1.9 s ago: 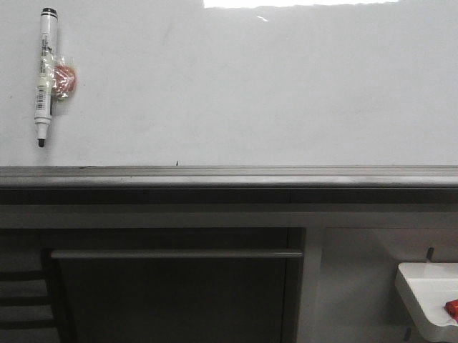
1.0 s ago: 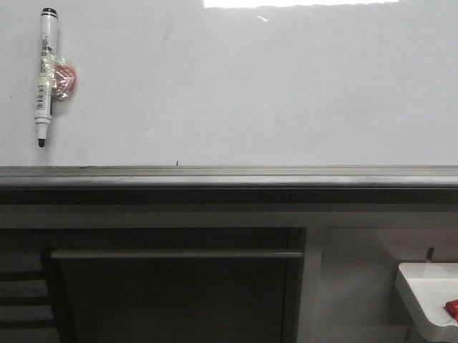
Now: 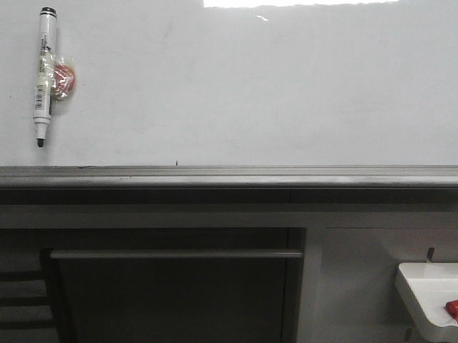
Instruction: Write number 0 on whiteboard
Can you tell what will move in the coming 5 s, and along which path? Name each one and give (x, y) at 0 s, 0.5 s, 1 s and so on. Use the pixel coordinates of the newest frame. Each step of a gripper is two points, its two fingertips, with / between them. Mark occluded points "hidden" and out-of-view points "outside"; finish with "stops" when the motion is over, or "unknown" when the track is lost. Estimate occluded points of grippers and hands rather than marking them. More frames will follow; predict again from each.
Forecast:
white marker with taped red magnet: (47, 77) (47, 77) (47, 77) (47, 77) (47, 77) (48, 77) (51, 78) (64, 76) (90, 70) (117, 64) (116, 63)
left gripper: outside outside outside (37, 43)/(14, 39) (53, 77)/(26, 65) (62, 105)/(38, 86) (58, 113)/(44, 93) (60, 119)/(52, 94) (71, 120)/(63, 88) (82, 121)/(74, 82) (82, 121)/(74, 81)
right gripper: outside outside outside outside outside outside outside outside outside (179, 26)/(243, 13) (133, 33)/(162, 30)

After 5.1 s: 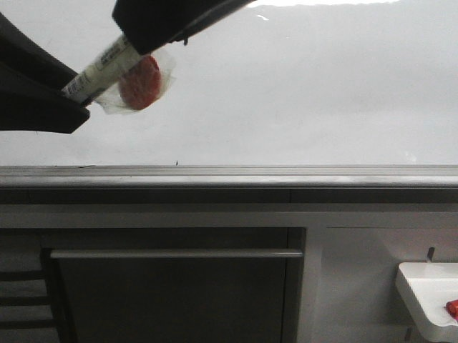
white marker with taped red magnet: (115, 63) (115, 61) (196, 45) (198, 29) (197, 29) (182, 23) (193, 14) (189, 41) (178, 31) (173, 30) (160, 42)
left gripper: (82, 121)/(74, 81) (100, 129)/(86, 31) (19, 71)/(0, 54) outside outside outside outside outside outside outside (77, 34)/(49, 21)
right gripper: (127, 36)/(147, 34) (130, 34)/(147, 33) (212, 22)/(224, 21) (216, 10)/(229, 9) (210, 10)/(224, 8) (188, 11)/(205, 7) outside (198, 15)/(217, 14) (188, 10)/(208, 9) outside (177, 16)/(200, 14)

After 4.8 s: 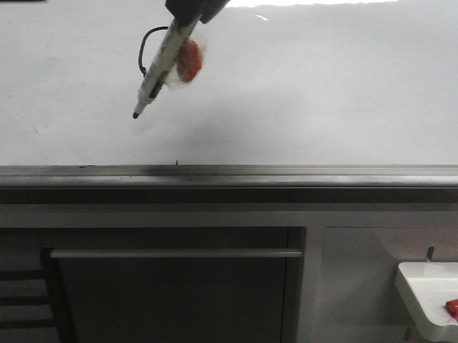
white marker with taped red magnet: (170, 51) (146, 27) (141, 20) (87, 39) (63, 67) (78, 77) (82, 80) stops
left gripper: (43, 0)/(14, 0) (128, 86)/(101, 54) (142, 90)/(119, 63) (96, 93)/(81, 70) (80, 110)/(70, 84) (94, 118)/(84, 91) (94, 102)/(64, 101) (54, 22)/(18, 31) outside outside outside

